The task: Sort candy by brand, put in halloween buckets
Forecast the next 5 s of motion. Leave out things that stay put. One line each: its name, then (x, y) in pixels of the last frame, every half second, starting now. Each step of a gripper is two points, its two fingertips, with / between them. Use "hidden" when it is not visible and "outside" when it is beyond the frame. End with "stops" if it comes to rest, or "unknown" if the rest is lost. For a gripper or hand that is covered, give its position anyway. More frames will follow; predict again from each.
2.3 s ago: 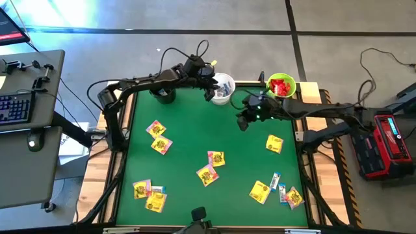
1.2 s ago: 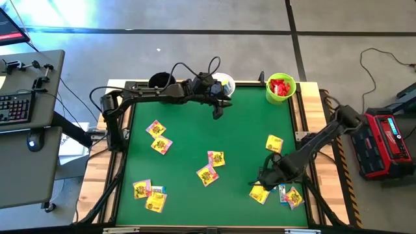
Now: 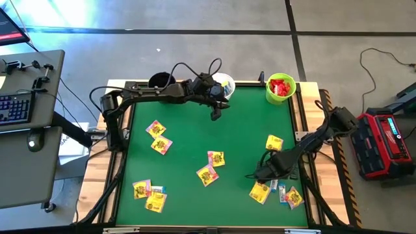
blue and white candy bar: (275, 181) (271, 179) (265, 177) (257, 171) (249, 155) (242, 142) (240, 137) (238, 135) stops
yellow candy packet: (259, 192) (258, 190) (255, 190) (251, 190) stops
robot's left gripper: (229, 102)/(229, 106) (229, 102)/(230, 106) (229, 102)/(230, 106) (229, 102)/(230, 106) (228, 111)/(228, 115) (230, 129)/(231, 135) (235, 139)/(238, 146) (237, 135)/(241, 141) (228, 135)/(232, 141) (231, 139)/(235, 145) (229, 133)/(232, 139)
robot's right gripper: (271, 173)/(278, 174) (272, 174)/(272, 174) (266, 170)/(266, 170) (260, 163)/(260, 163) (254, 147)/(254, 147) (249, 138)/(249, 138) (246, 134)/(246, 134) stops

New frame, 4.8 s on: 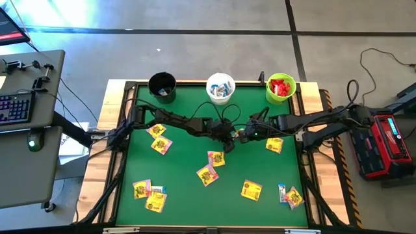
blue and white candy bar: (237, 135) (236, 133) (231, 122) (223, 97) (217, 86) (218, 87) (220, 88) (221, 87) (220, 89) (219, 90) hidden
robot's left gripper: (230, 135)/(234, 141) (228, 134)/(229, 137) (228, 130)/(228, 130) (223, 103)/(223, 103) (213, 83)/(213, 83) (214, 88)/(214, 88) (215, 89)/(215, 89) (216, 86)/(218, 90) (229, 77)/(231, 82) (238, 77)/(240, 81) (245, 86)/(246, 87)

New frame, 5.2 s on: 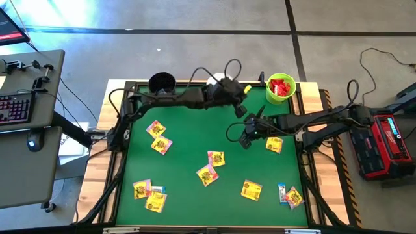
robot's left gripper: (246, 94)/(247, 95) (244, 111)/(244, 111) (224, 129)/(224, 130) (217, 148)/(217, 149) stops
robot's right gripper: (243, 132)/(243, 132) (243, 139)/(243, 139) (248, 154)/(248, 154) (254, 169)/(255, 168) (265, 177)/(268, 174) (275, 188)/(278, 184) (276, 191)/(278, 187) (276, 190)/(276, 190) (279, 195)/(283, 192) (278, 188)/(286, 187) (276, 186)/(284, 186)

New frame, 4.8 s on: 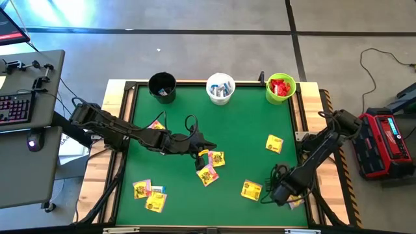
blue and white candy bar: hidden hidden hidden (254, 188) (238, 144) (227, 98) (225, 86) (225, 88) (225, 89) hidden (224, 89)
robot's left gripper: (217, 146)/(217, 146) (215, 146)/(215, 147) (215, 146)/(216, 146) (214, 139)/(214, 139) (207, 137)/(207, 137) (204, 130)/(204, 130) (202, 120)/(202, 120) (196, 121)/(196, 121) (180, 124)/(180, 124) (163, 143)/(163, 143) (155, 164)/(154, 166)
robot's right gripper: (278, 185)/(286, 185) (276, 186)/(281, 186) (276, 186)/(276, 186) (260, 184)/(260, 184) (234, 141)/(234, 141) (222, 88)/(222, 88) (218, 82)/(218, 82) (219, 85)/(224, 81) (213, 87)/(214, 87) (200, 112)/(200, 112) (205, 144)/(205, 144)

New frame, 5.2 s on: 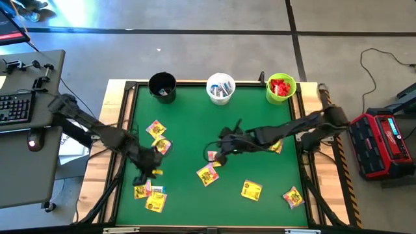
blue and white candy bar: (156, 190) (156, 190) (156, 190) (155, 189) (161, 180) (179, 167) (195, 166) stops
robot's left gripper: (157, 174)/(156, 178) (164, 183)/(164, 189) (162, 188)/(162, 193) (161, 189)/(161, 189) (167, 182)/(167, 182) (178, 166)/(178, 166) (182, 156)/(182, 157) (182, 161)/(185, 168) (192, 169)/(191, 179) (194, 166)/(192, 174) (195, 168)/(194, 171)
robot's right gripper: (216, 144)/(216, 144) (238, 135)/(238, 135) (241, 134)/(241, 134) (242, 132)/(242, 132) (242, 132)/(242, 132) (242, 131)/(242, 131) (240, 133)/(240, 133) (240, 133)/(240, 133) stops

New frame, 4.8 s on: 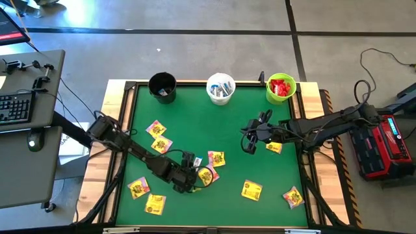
blue and white candy bar: (196, 166) (196, 164) (201, 153) hidden hidden (216, 88) stops
robot's left gripper: (195, 167)/(194, 173) (195, 170)/(195, 170) (201, 157)/(201, 157) (212, 120)/(212, 120) (215, 90)/(215, 90) (219, 87)/(219, 87) (221, 89)/(221, 89) (219, 87)/(220, 91) (212, 90)/(212, 90) (190, 108)/(190, 108) (160, 126)/(160, 126)
robot's right gripper: (240, 131)/(240, 129) (240, 131)/(241, 129) (240, 131)/(241, 129) (240, 130)/(241, 129) (243, 116)/(243, 115) (245, 110)/(246, 109) (245, 108)/(246, 108) (244, 110)/(246, 109) (245, 106)/(245, 106) (242, 107)/(242, 107) (243, 103)/(244, 103)

